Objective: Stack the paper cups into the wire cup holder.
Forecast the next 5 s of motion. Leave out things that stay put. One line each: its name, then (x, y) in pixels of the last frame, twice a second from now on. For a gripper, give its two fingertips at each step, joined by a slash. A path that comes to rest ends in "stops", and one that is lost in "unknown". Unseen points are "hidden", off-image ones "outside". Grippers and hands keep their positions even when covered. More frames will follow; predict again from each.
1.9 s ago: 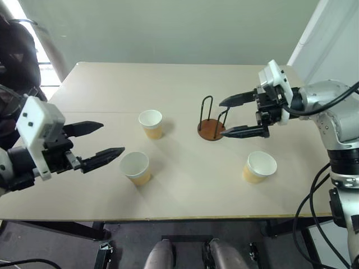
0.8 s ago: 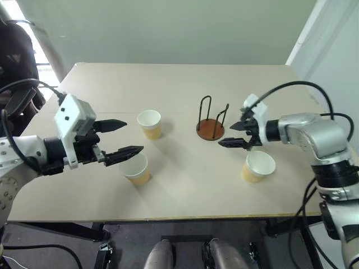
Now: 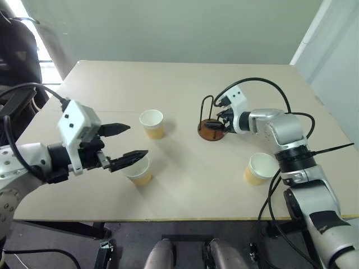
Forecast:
wire cup holder with wooden base: (212, 120) (211, 121) (203, 156) (200, 171) (198, 176) stops
yellow and white paper cup: (260, 168) (260, 168) (260, 168) (260, 168) (260, 168) (260, 168) (261, 169) (262, 170) (263, 170) (260, 168) (234, 136)
left gripper: (131, 127)/(149, 151) (130, 128)/(148, 151) (131, 136)/(145, 162) (139, 153)/(148, 183) (141, 156)/(150, 187) (145, 151)/(151, 182) (154, 151)/(157, 182) (155, 145)/(158, 180) (150, 143)/(155, 180) (145, 142)/(153, 178) (138, 147)/(147, 182)
right gripper: (217, 115)/(204, 124) (209, 119)/(208, 122) (209, 154)/(208, 157) (206, 170)/(206, 173) (204, 173)/(207, 185) (226, 158)/(233, 182) (259, 156)/(267, 188) (260, 162)/(267, 193) (255, 168)/(262, 193) (257, 171)/(258, 184) (241, 143)/(237, 152)

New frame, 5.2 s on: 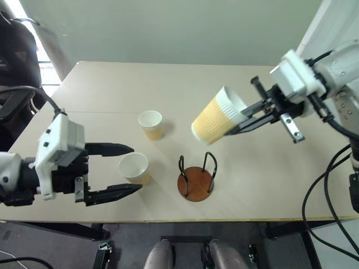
wire cup holder with wooden base: (196, 178) (196, 178) (196, 178) (196, 178) (196, 178) (196, 178) (196, 178) (197, 178) (201, 178) (204, 179) (205, 179)
yellow and white paper cup: (218, 115) (205, 148) (201, 158) (197, 173) (198, 174) (198, 174) (198, 174) (200, 174) (203, 174) (207, 174) (208, 175)
yellow and white paper cup: (134, 169) (134, 169) (134, 169) (134, 169) (134, 170) (134, 171) (134, 167) (153, 149) (188, 136) (202, 151) (207, 164)
yellow and white paper cup: (151, 125) (149, 126) (149, 126) (149, 126) (149, 126) (149, 126) (150, 125) (151, 125) hidden (160, 124) (161, 124)
left gripper: (135, 150)/(143, 186) (126, 156)/(136, 192) (125, 162)/(136, 197) (123, 169)/(131, 204) (126, 171)/(127, 204) (129, 170)/(130, 196) (132, 169)/(137, 184) (151, 157)/(157, 166) (184, 145)/(187, 156) (200, 155)/(192, 167) (210, 154)/(188, 173)
right gripper: (229, 124)/(224, 134) (212, 151)/(209, 163) (205, 157)/(208, 171) (203, 142)/(216, 171) (237, 116)/(250, 152) (255, 112)/(266, 153) (259, 111)/(267, 154) (267, 113)/(274, 156) (278, 119)/(281, 164) (281, 120)/(279, 168) (282, 119)/(279, 166)

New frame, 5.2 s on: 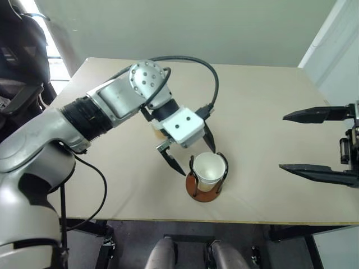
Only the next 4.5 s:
yellow and white paper cup: (161, 124) (164, 124) (165, 125) (165, 125) (194, 131) (213, 142) (215, 154) (216, 165) (214, 166) (210, 164)
left gripper: (215, 153)/(186, 175) (185, 126)/(173, 148) (169, 120)/(166, 138) (166, 127)/(167, 136) (190, 135)/(191, 146) (210, 141)/(205, 158) (218, 146)/(202, 165) (225, 151)/(199, 173) (194, 139)/(178, 164) (133, 131)/(136, 157)
right gripper: (282, 118)/(279, 165) (275, 117)/(273, 161) (272, 116)/(270, 160) (272, 117)/(269, 160) (281, 119)/(279, 163) (288, 121)/(285, 164) (289, 121)/(284, 166) (290, 122)/(283, 167) (288, 116)/(283, 157) (290, 107)/(287, 141)

